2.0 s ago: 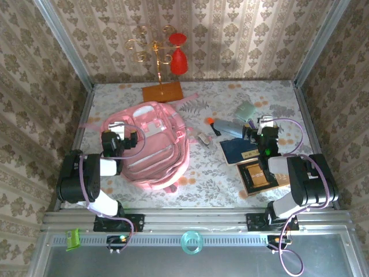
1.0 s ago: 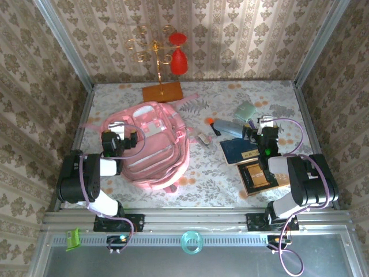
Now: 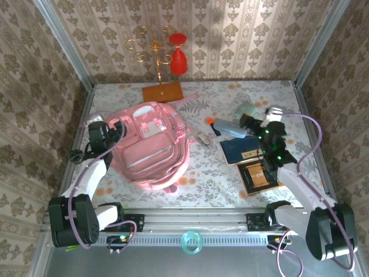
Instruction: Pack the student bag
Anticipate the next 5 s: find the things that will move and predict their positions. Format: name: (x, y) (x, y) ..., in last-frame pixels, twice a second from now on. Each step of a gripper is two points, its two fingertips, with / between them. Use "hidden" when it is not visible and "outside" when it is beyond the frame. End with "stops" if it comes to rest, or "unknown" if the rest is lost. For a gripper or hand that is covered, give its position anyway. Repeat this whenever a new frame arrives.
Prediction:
pink backpack: (149, 145) (155, 144) (161, 142) (170, 134) (158, 134) (148, 133) (152, 133) (152, 133) (156, 133) (160, 132) (161, 130)
small grey-white stapler: (204, 140) hidden hidden hidden hidden (196, 167) (208, 166) (217, 160) stops
robot's left gripper: (101, 133)/(118, 124) (111, 146)/(125, 135) (131, 138)/(144, 130) (148, 114)/(161, 108) (126, 110)/(140, 103) (129, 118)/(144, 111) (152, 129)/(167, 127) (148, 127)/(164, 126) (141, 136)/(156, 134) (157, 129)/(172, 129) (185, 159)/(193, 160)
robot's right gripper: (245, 114)/(263, 118) (171, 131)/(184, 130) (181, 143)/(192, 143) (183, 144)/(192, 144) (156, 149)/(164, 147) (172, 157)/(181, 153) (186, 164)/(195, 161) (187, 129)/(199, 130) (187, 119)/(190, 120) (204, 121)/(204, 121) (206, 113)/(206, 113)

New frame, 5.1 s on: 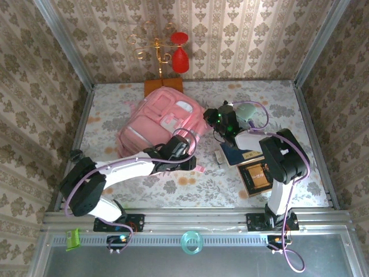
robot's left gripper: (187, 161)/(194, 162) (183, 165)/(191, 164) (181, 161)/(187, 160) (179, 157)/(183, 157) (180, 157)/(182, 156) (179, 157)/(181, 157) (171, 161)/(172, 161) (175, 159)/(175, 159) (178, 157)/(178, 157) (177, 160)/(177, 160) (173, 160)/(174, 160)
robot's right gripper: (206, 113)/(206, 113) (202, 110)/(202, 110) (202, 111)/(202, 111) (202, 111)/(202, 111) (202, 111)/(202, 111) (205, 113)/(205, 114) (206, 112)/(206, 112) (199, 121)/(206, 124) (183, 152)/(194, 156) (189, 146)/(191, 147) (195, 143)/(195, 143)

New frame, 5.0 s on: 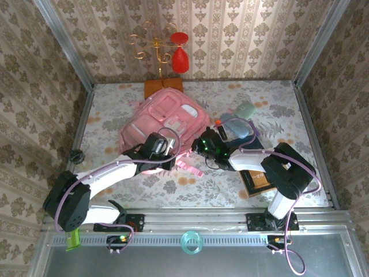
pink backpack: (164, 128) (167, 127) (171, 128) (173, 127) (174, 128) (176, 128) (177, 128) (179, 128) stops
robot's left gripper: (173, 160)/(174, 160) (164, 161)/(164, 161) (156, 166)/(156, 166) (152, 164)/(152, 164) (167, 161)/(167, 161) (170, 162)/(170, 162) (170, 161)/(170, 161) (164, 158)/(164, 158) (174, 159)/(175, 159) stops
robot's right gripper: (195, 143)/(195, 143) (199, 138)/(199, 138) (204, 135)/(205, 135) (208, 127)/(209, 127) (205, 119)/(215, 120) (191, 153)/(204, 159) (197, 150)/(197, 151) (214, 132)/(214, 132) (216, 128)/(225, 132) (201, 159)/(216, 165) (203, 154)/(205, 155)

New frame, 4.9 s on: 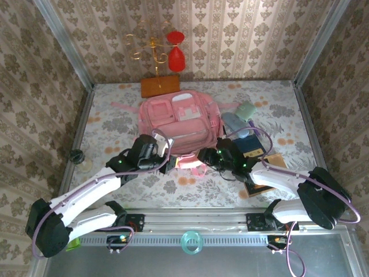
pink backpack: (180, 128) (185, 125) (185, 124) (184, 122) (181, 121) (179, 121) (176, 122) (174, 123) (173, 123) (173, 124) (166, 128)
robot's left gripper: (177, 159)/(177, 160) (170, 153)/(170, 153) (163, 155)/(163, 155) (152, 150)/(153, 150) (144, 144)/(144, 144) (143, 142)/(143, 142) (133, 135)/(145, 134) (178, 130)/(189, 141) (184, 136)/(187, 138) (176, 124)/(176, 124) (163, 138)/(164, 138)
robot's right gripper: (199, 155)/(206, 159) (215, 143)/(215, 143) (215, 140)/(215, 140) (214, 133)/(215, 134) (212, 132)/(213, 133) (210, 133)/(211, 133) (203, 138)/(204, 138) (200, 139)/(200, 139) (200, 140)/(201, 140) (199, 147)/(204, 148) (228, 147)/(243, 151)

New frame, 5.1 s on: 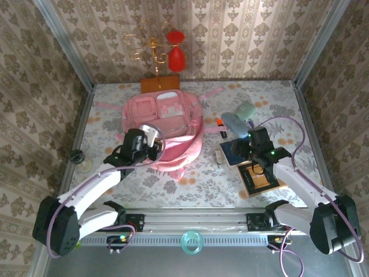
black and orange book: (264, 175) (264, 175) (264, 175) (264, 174) (266, 170) (270, 163) (271, 162) (273, 162) stops
light blue glasses case: (235, 125) (235, 125) (235, 125) (234, 125) (233, 123) (231, 120) stops
robot's left gripper: (160, 142)/(161, 142) (185, 126)/(199, 133) (224, 137)/(232, 143) (225, 143)/(235, 149) (225, 144)/(235, 150) (222, 142)/(234, 147) (222, 142)/(234, 148) (224, 146)/(235, 151) (219, 146)/(231, 150) (224, 147)/(236, 151) (224, 148)/(235, 150)
robot's right gripper: (235, 148)/(250, 153) (245, 152)/(260, 160) (244, 150)/(255, 157) (245, 152)/(256, 160) (246, 143)/(258, 151) (246, 141)/(257, 148) (244, 143)/(255, 150) (244, 143)/(255, 150) (246, 143)/(257, 149) (244, 146)/(254, 151) (242, 146)/(253, 152)

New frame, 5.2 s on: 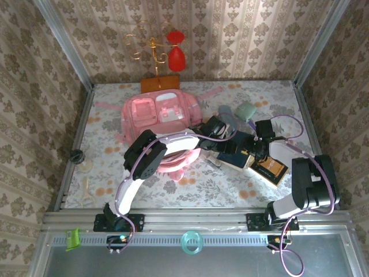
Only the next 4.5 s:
dark blue book: (237, 150) (236, 149) (234, 146) (227, 134) (221, 126) (218, 123) (215, 120) (215, 119) (218, 121) (221, 122)
robot's left gripper: (223, 148)/(235, 150) (223, 148)/(234, 150) (220, 150)/(233, 152) (216, 123)/(224, 124) (215, 118)/(215, 118) (210, 113)/(210, 113) (202, 114)/(203, 114) (171, 140)/(180, 143) (159, 159)/(171, 164) (163, 156)/(168, 158)
robot's right gripper: (242, 147)/(250, 152) (242, 144)/(248, 147) (248, 144)/(248, 144) (245, 131)/(245, 131) (231, 121)/(235, 121) (213, 126)/(222, 125) (217, 122)/(217, 122) (230, 122)/(231, 123) (230, 125)/(230, 125) (230, 125)/(230, 126)

